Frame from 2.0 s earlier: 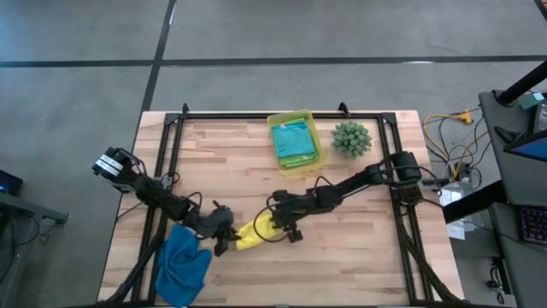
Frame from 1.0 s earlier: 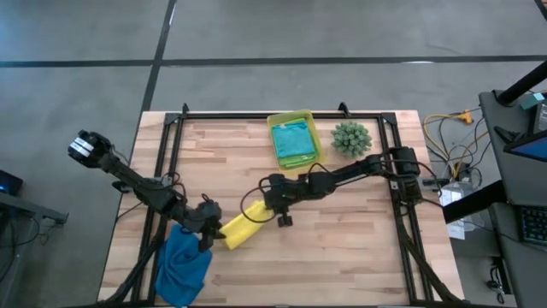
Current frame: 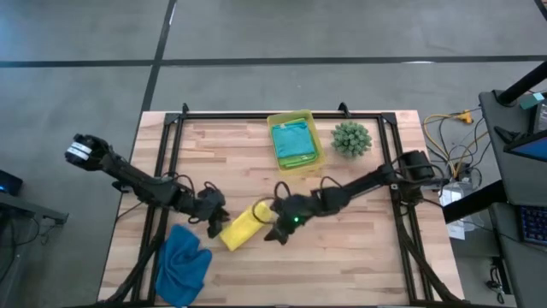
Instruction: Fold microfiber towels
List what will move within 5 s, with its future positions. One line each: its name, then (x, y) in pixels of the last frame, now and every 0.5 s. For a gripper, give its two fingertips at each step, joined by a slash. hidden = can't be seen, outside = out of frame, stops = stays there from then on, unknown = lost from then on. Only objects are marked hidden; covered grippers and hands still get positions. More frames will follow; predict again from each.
yellow microfiber towel: (245, 225) (255, 228) (270, 232) (272, 233) (272, 234) (273, 234) (275, 234) (277, 235) stops
robot's left gripper: (228, 216)/(230, 220) (235, 231)/(235, 231) (259, 244)/(259, 244) (255, 223)/(255, 223) (262, 217)/(262, 217) (263, 217)/(263, 217) (263, 218)/(263, 218) (268, 218)/(268, 218) (272, 221)/(272, 221) (275, 223)/(275, 223) (278, 230)/(278, 230)
robot's right gripper: (264, 237)/(266, 235) (277, 239)/(281, 240) (286, 232)/(293, 235) (272, 223)/(278, 217) (268, 218)/(271, 214) (264, 221)/(265, 219) (284, 225)/(289, 225) (285, 227)/(292, 229) (286, 239)/(295, 241) (282, 235)/(290, 237) (276, 237)/(283, 237)

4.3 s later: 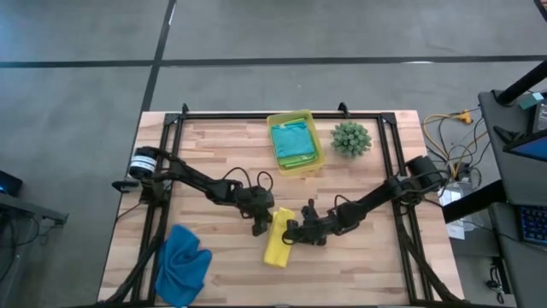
yellow microfiber towel: (280, 237) (279, 236) (278, 236) (278, 235) (281, 225) (278, 212) (269, 203) (261, 198) (270, 218) (275, 217) (278, 209)
robot's left gripper: (273, 222)/(273, 222) (278, 229)/(278, 229) (278, 230)/(278, 230) (274, 221)/(274, 221) (272, 195)/(272, 195) (255, 197)/(255, 197) (259, 196)/(259, 196) (264, 200)/(261, 203) (271, 204)/(255, 210) (274, 202)/(251, 207) (274, 202)/(251, 207)
robot's right gripper: (284, 235)/(292, 238) (280, 235)/(288, 237) (277, 233)/(281, 233) (279, 234)/(279, 234) (280, 227)/(280, 226) (283, 211)/(283, 211) (267, 206)/(267, 206) (265, 200)/(265, 200) (272, 224)/(272, 224) (278, 224)/(278, 224) (287, 207)/(287, 207)

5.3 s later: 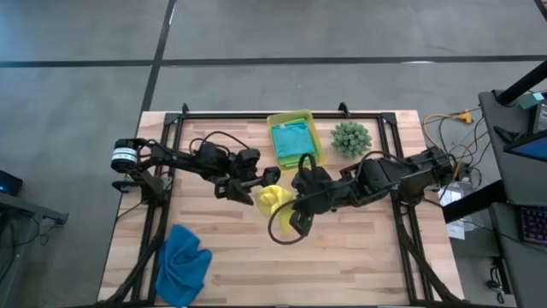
yellow microfiber towel: (278, 206) (285, 202) (293, 198) (297, 195) (295, 190) (291, 185) (288, 182) (291, 187) stops
robot's left gripper: (275, 199)/(253, 204) (282, 191)/(263, 197) (295, 192)/(277, 203) (299, 194)/(284, 207) (296, 183)/(287, 200) (295, 177)/(289, 194) (290, 182)/(289, 184) (290, 182)/(283, 196) (292, 176)/(285, 191) (293, 168)/(290, 181) (291, 176)/(291, 177)
robot's right gripper: (287, 203)/(287, 203) (291, 201)/(291, 201) (296, 197)/(296, 197) (295, 189)/(296, 189) (297, 184)/(298, 184) (297, 181)/(297, 181) (292, 182)/(292, 182) stops

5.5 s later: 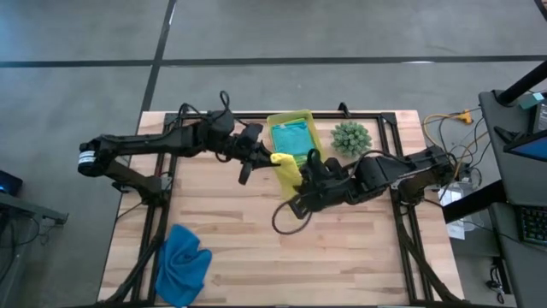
yellow microfiber towel: (288, 175) (290, 158) (295, 147) (316, 122) (318, 99) (310, 114) (305, 118) (297, 117) (289, 109) (287, 107) (289, 118)
yellow-green plastic bin: (296, 142) (296, 142) (296, 142) (296, 142) (296, 142) (296, 142) (293, 143) (288, 144) (283, 145) stops
robot's left gripper: (281, 161)/(280, 161) (285, 150)/(285, 150) (292, 137)/(292, 137) (311, 111)/(311, 111) (312, 91)/(312, 91) (304, 106)/(304, 106) (293, 117)/(293, 117) (280, 118)/(280, 118) (278, 109)/(278, 109) (297, 107)/(297, 107) (294, 114)/(294, 114)
robot's right gripper: (295, 187)/(298, 185) (321, 182)/(331, 172) (340, 185)/(348, 178) (340, 188)/(347, 181) (344, 187)/(351, 179) (347, 189)/(353, 181) (347, 188)/(353, 180) (347, 189)/(353, 181) (347, 189)/(353, 180) (347, 192)/(353, 183) (347, 193)/(353, 185)

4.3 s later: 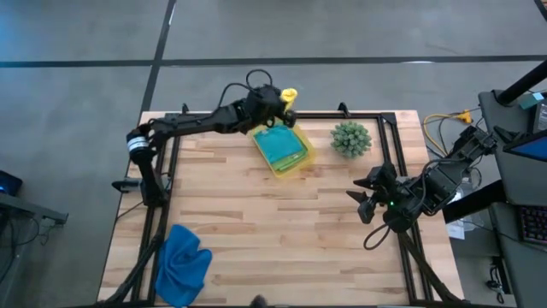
yellow microfiber towel: (286, 103) (288, 113) (290, 124) (289, 134) (286, 144) (282, 147) (278, 148) (277, 146) (275, 145) stops
robot's left gripper: (285, 99)/(285, 99) (294, 115)/(294, 115) (295, 122)/(295, 122) (287, 117)/(287, 117) (283, 132)/(283, 132) (281, 141)/(281, 141) (267, 133)/(267, 133) (263, 129)/(265, 131) (254, 112)/(260, 120) (263, 135)/(263, 136) (263, 127)/(263, 127)
robot's right gripper: (347, 191)/(353, 183) (347, 193)/(353, 184) (346, 192)/(353, 186) (343, 185)/(350, 180) (335, 182)/(342, 177) (333, 183)/(339, 179) stops

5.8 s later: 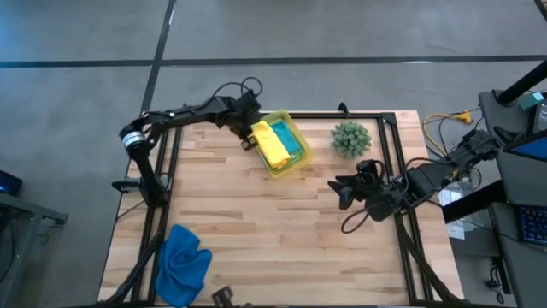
yellow microfiber towel: (270, 144) (270, 144) (281, 139) (285, 138) stops
blue microfiber towel: (182, 266) (182, 266) (182, 266) (182, 266) (182, 266) (182, 266) (182, 266) (182, 266) (197, 261) (224, 246) (240, 230)
yellow-green plastic bin: (281, 144) (281, 144) (292, 142) stops
robot's left gripper: (250, 130)/(250, 130) (250, 138)/(250, 138) (264, 127)/(264, 127) (267, 115)/(267, 115) (253, 127)/(253, 127) (211, 205)/(211, 205) (188, 241)/(186, 245) (184, 225)/(181, 235) (209, 239)/(209, 239) (248, 201)/(248, 201) (254, 193)/(254, 193)
robot's right gripper: (328, 182)/(335, 178) (326, 183)/(332, 179) (323, 186)/(329, 182) (323, 187)/(329, 182) (320, 200)/(323, 193) (313, 204)/(315, 196) (313, 198)/(315, 190) (313, 197)/(315, 191) (313, 198)/(315, 191) (299, 211)/(303, 205) (271, 205)/(274, 200)

